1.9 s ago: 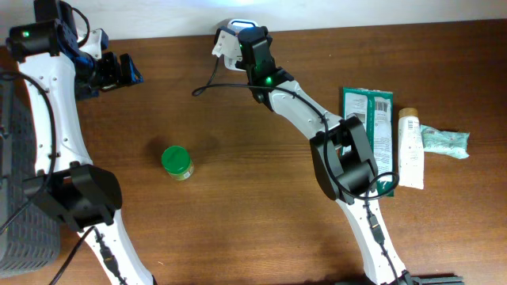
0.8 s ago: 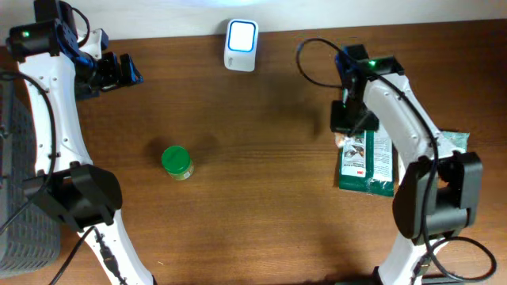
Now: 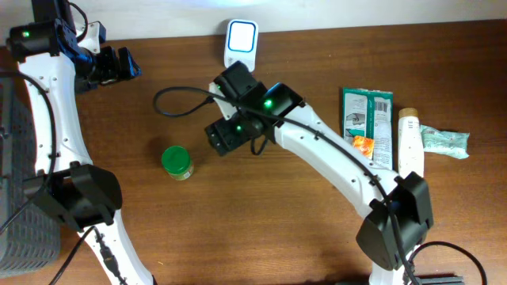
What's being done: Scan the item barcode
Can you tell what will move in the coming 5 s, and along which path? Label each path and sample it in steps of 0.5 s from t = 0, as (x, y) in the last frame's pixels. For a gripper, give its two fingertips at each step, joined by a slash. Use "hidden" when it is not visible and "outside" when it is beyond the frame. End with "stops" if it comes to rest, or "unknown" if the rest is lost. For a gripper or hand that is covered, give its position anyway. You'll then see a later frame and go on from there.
small jar with green lid: (177, 162) (177, 162) hidden hidden hidden (248, 146) (256, 145) (264, 144) (266, 146) stops
robot's left gripper: (96, 83)/(134, 72) (42, 65)/(85, 50) (43, 68)/(86, 52) (44, 69)/(86, 53) (44, 70)/(87, 54) (80, 75)/(119, 62) stops
robot's right gripper: (211, 142)/(238, 125) (160, 171)/(183, 147) (173, 164)/(185, 152) (231, 143)/(253, 138) (227, 147)/(245, 116) (230, 153)/(246, 129) (242, 138)/(263, 133) (249, 138)/(274, 136) (252, 143)/(275, 139) (253, 147)/(279, 139) (255, 149)/(279, 141)

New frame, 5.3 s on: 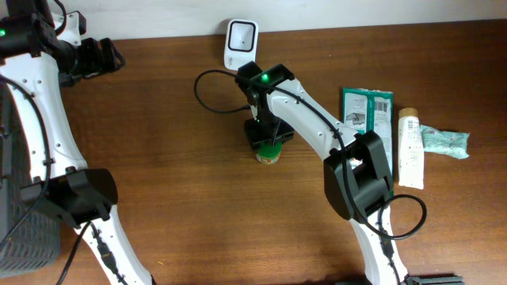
small jar with green lid: (268, 148) (264, 100) (260, 98) hidden hidden hidden (333, 121) stops
robot's right gripper: (257, 149)/(277, 143) (264, 88)/(274, 96) (264, 83)/(271, 91) (242, 22)/(256, 12) (243, 39)/(255, 27) (294, 106)/(310, 102) (317, 111)/(352, 106) (368, 76)/(424, 67) (409, 93)/(478, 77) (359, 142)/(408, 130) (342, 176)/(383, 164)

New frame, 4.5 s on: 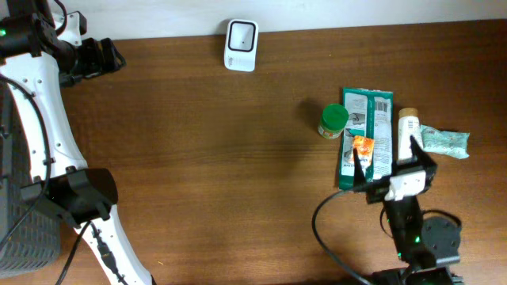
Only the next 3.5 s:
robot's left gripper: (80, 76)/(120, 63) (80, 76)/(120, 63) (80, 76)/(120, 63) (100, 103)/(148, 97) (107, 126)/(156, 126) (123, 185)/(169, 186) stops
robot's right gripper: (357, 149)/(406, 137) (342, 176)/(383, 164) stops

